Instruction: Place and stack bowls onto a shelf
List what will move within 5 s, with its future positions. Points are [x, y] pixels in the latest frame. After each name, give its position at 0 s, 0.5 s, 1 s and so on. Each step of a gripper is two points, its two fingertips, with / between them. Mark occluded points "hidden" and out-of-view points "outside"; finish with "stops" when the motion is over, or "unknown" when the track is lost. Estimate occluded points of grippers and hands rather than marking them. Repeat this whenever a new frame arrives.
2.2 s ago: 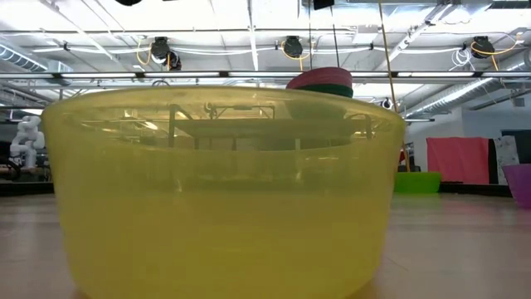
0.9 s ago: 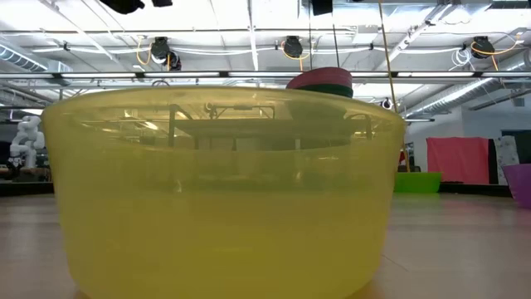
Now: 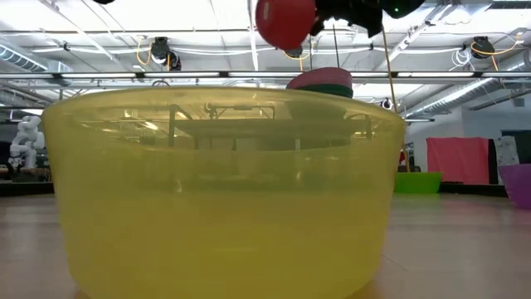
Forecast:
red bowl: [285, 17] [305, 35] [325, 48] [345, 39] [363, 35] [339, 44] [323, 58] [322, 75] [321, 82] stops
robot's right gripper: outside [322, 4]/[322, 4] [332, 33]/[332, 33] [348, 12]/[348, 12] [365, 16]/[365, 16] [334, 23]/[334, 23] [326, 40]/[326, 40] [331, 67]/[331, 67] [325, 66]/[324, 69] [331, 20]/[328, 25] outside

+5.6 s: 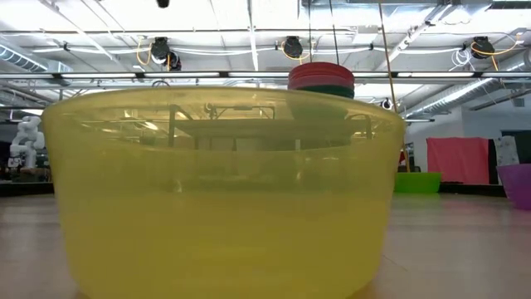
robot's left gripper: outside [158, 25]/[158, 25] [115, 75]/[115, 75] [111, 79]/[113, 77] [106, 107]/[107, 107] [102, 119]/[108, 117] [94, 139]/[109, 138] [111, 141]/[119, 140] [107, 153]/[112, 153] [110, 166]/[113, 168] [113, 171]/[113, 171]

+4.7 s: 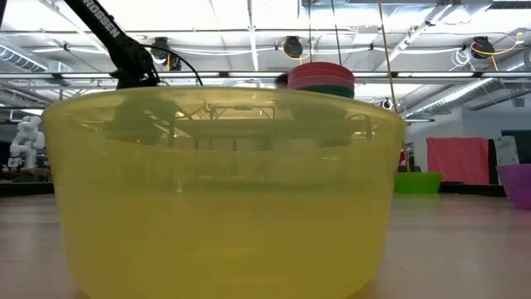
gray bowl: hidden hidden [120, 61] [175, 19] [247, 4] [281, 13] [290, 6] [297, 0] hidden hidden hidden
robot's left gripper: [109, 172]/[111, 173] [106, 157]/[106, 157] [120, 74]/[120, 74] [180, 0]/outside outside outside outside outside outside outside outside

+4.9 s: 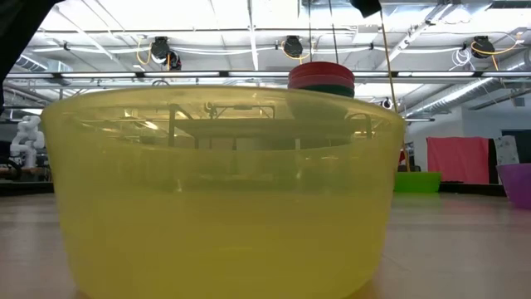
gray bowl: hidden hidden hidden hidden hidden hidden hidden hidden [295, 8] [304, 25] [331, 38]
robot's right gripper: outside outside outside outside outside outside outside outside outside outside [345, 2]/[345, 2]

